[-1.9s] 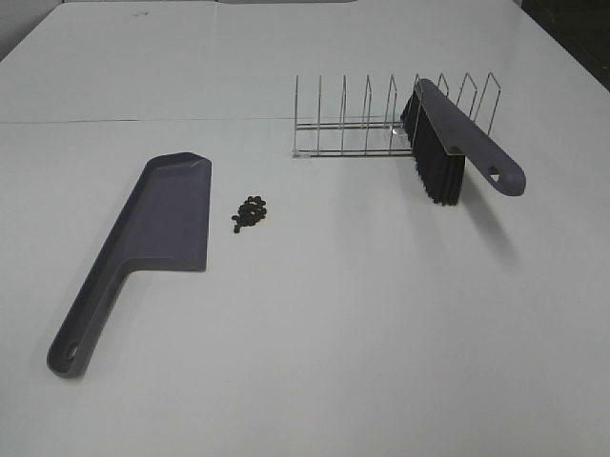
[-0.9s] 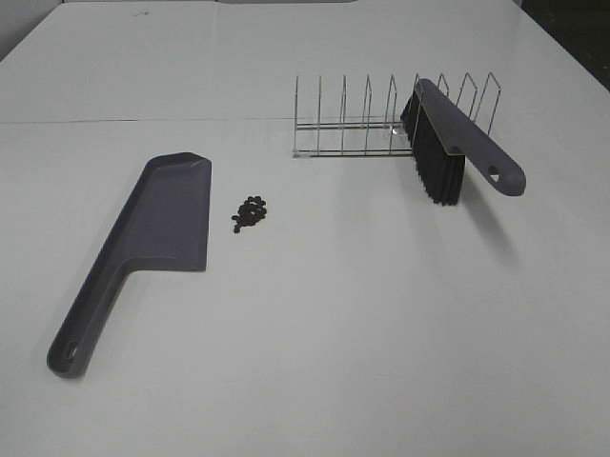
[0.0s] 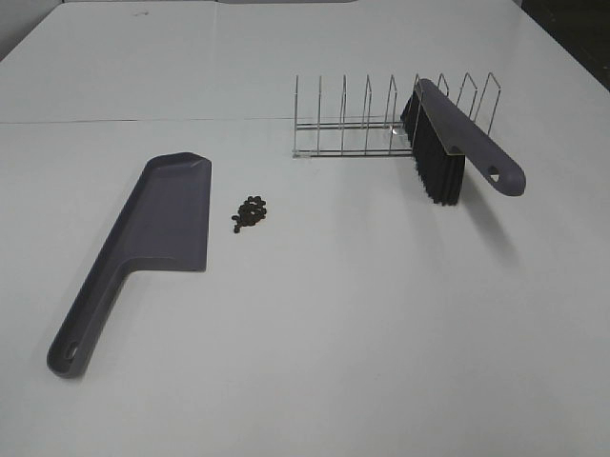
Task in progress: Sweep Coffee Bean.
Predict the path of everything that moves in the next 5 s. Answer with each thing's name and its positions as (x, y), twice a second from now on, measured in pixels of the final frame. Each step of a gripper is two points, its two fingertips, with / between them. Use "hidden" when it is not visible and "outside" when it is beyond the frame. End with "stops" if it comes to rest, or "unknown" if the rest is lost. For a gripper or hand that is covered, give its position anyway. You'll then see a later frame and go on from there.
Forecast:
left gripper: outside outside outside outside outside outside outside (0, 177)/(28, 162) (20, 203)/(77, 188) (71, 245)/(137, 236) (73, 280)/(141, 279)

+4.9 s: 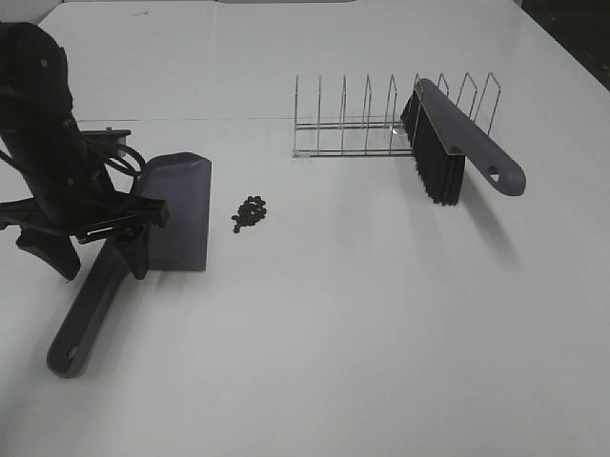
gray dustpan: (142, 244) (142, 244) (142, 244) (137, 231) (133, 217) (131, 209) stops
left gripper: (71, 278)/(141, 277) (77, 284)/(141, 285) (83, 289)/(141, 292) (82, 275)/(127, 279) (80, 258)/(115, 263) (78, 251)/(113, 255) stops
right gripper: outside outside outside outside outside outside outside outside outside (423, 49)/(473, 42) (422, 90)/(468, 81)

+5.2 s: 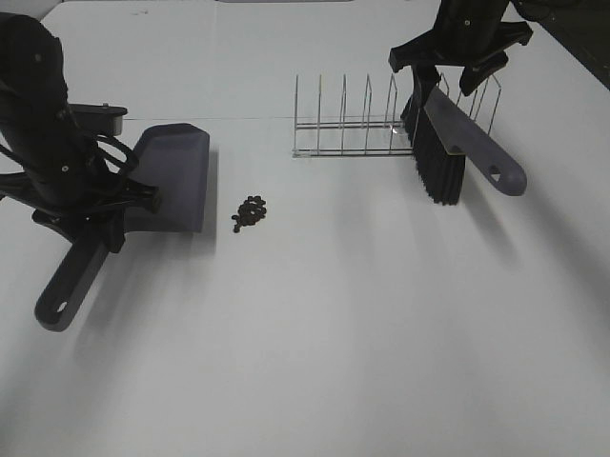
gray dustpan: (133, 208) (134, 209) (134, 209) (134, 209) (134, 209) (135, 214) (136, 223) (142, 249) (148, 275) stops
gray brush with black bristles: (453, 145) (452, 144) (452, 142) (458, 145) (482, 105) (500, 68) (506, 48) (482, 104) (457, 160) (466, 199) (414, 215)
left gripper: (80, 248)/(116, 252) (80, 248)/(116, 252) (80, 248)/(116, 252) (80, 248)/(116, 252) (80, 248)/(116, 252) (79, 251)/(115, 257) (76, 260)/(113, 267) (80, 290)/(116, 297) (83, 321)/(119, 328) stops
right gripper: (421, 105)/(466, 94) (420, 123)/(456, 115) (429, 136)/(458, 129) (431, 135)/(461, 128) (449, 96)/(480, 88) (461, 61)/(494, 52) (463, 42)/(499, 31) (432, 92)/(468, 81) (401, 142)/(437, 131) (412, 191)/(442, 176) (364, 207)/(392, 194)

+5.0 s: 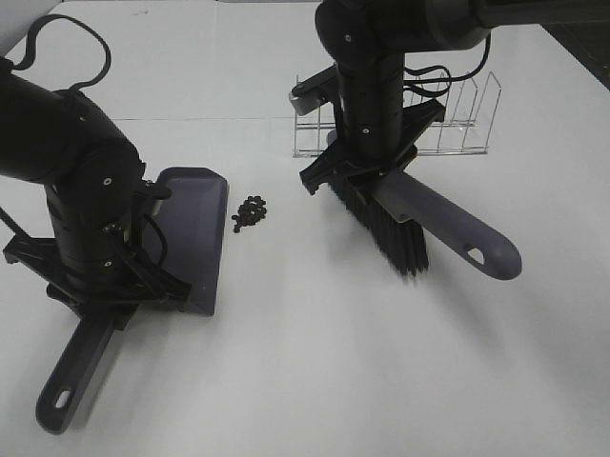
gray dustpan: (149, 276) (148, 280) (146, 286) (142, 288) (141, 288) (137, 289) (134, 288) (137, 286) (139, 285) (138, 283) (147, 275)
gray brush with black bristles: (414, 215) (354, 229) (293, 222) (270, 203) (316, 213) (281, 240) (279, 240) (300, 241) (311, 247) (276, 173) (342, 135)
coffee beans: (250, 212) (246, 215) (222, 231) (192, 247) (193, 247) (184, 251) (180, 252) (182, 251) (184, 250) (161, 258) (170, 254)
left gripper: (84, 323)/(121, 329) (85, 330)/(123, 336) (84, 339)/(123, 345) (80, 341)/(119, 348) (80, 341)/(119, 348) (76, 343)/(115, 350) (72, 341)/(112, 348) (74, 336)/(113, 344) (75, 331)/(114, 340) (72, 329)/(110, 339) (80, 321)/(117, 330)
right gripper: (364, 207)/(392, 194) (296, 223)/(325, 210) (235, 219)/(264, 205) (215, 202)/(243, 188) (263, 215)/(291, 200) (222, 244)/(248, 227) (219, 244)/(244, 227) (242, 242)/(266, 224) (251, 246)/(275, 228) (220, 172)/(250, 156) (296, 130)/(326, 116)

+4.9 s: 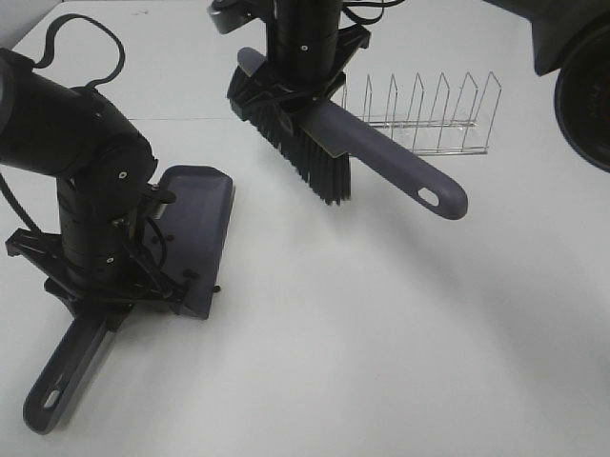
gray dustpan: (145, 275) (162, 273) (161, 260) (147, 271) (154, 285) (161, 296) stops
gray brush with black bristles: (334, 137) (397, 121) (433, 113) (429, 149) (391, 183) (347, 220) (286, 268) (293, 213) (287, 237) (244, 230) (305, 149)
coffee beans: (168, 254) (184, 253) (185, 245) (172, 254) (177, 265) (183, 274) stops
left gripper: (77, 321)/(114, 330) (97, 321)/(136, 329) (100, 306)/(138, 313) (80, 315)/(119, 323) (86, 332)/(125, 340) (92, 346)/(132, 354) stops
right gripper: (287, 132)/(316, 118) (352, 114)/(384, 101) (390, 103)/(423, 91) (386, 140)/(420, 129) (348, 170)/(381, 160) (304, 203)/(337, 193) (245, 247)/(276, 236) (246, 196)/(280, 184) (242, 219)/(275, 208) (199, 210)/(232, 199) (259, 130)/(293, 119)

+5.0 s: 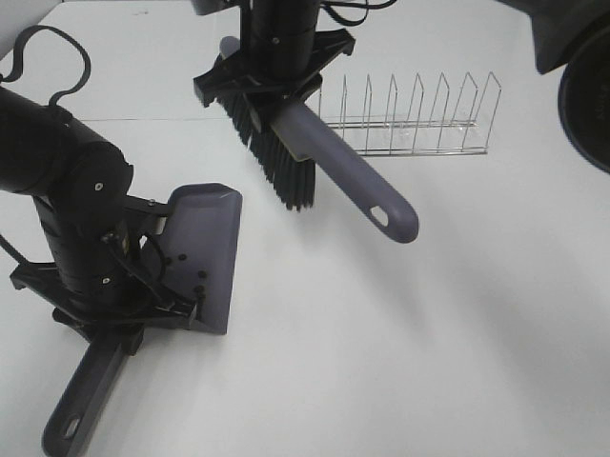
gray brush with black bristles: (305, 149) (450, 86) (493, 154) (487, 174) (478, 167) (482, 157) (489, 142) (501, 147) (513, 160) (502, 179) (478, 173)
right gripper: (259, 130)/(293, 119) (408, 69)/(444, 59) (451, 143)/(486, 132) (448, 166)/(480, 155) (442, 155)/(473, 147) (448, 140)/(480, 134) (455, 125)/(488, 118) (464, 133)/(497, 125) (477, 149)/(509, 140) (468, 167)/(499, 158) (447, 158)/(478, 150)

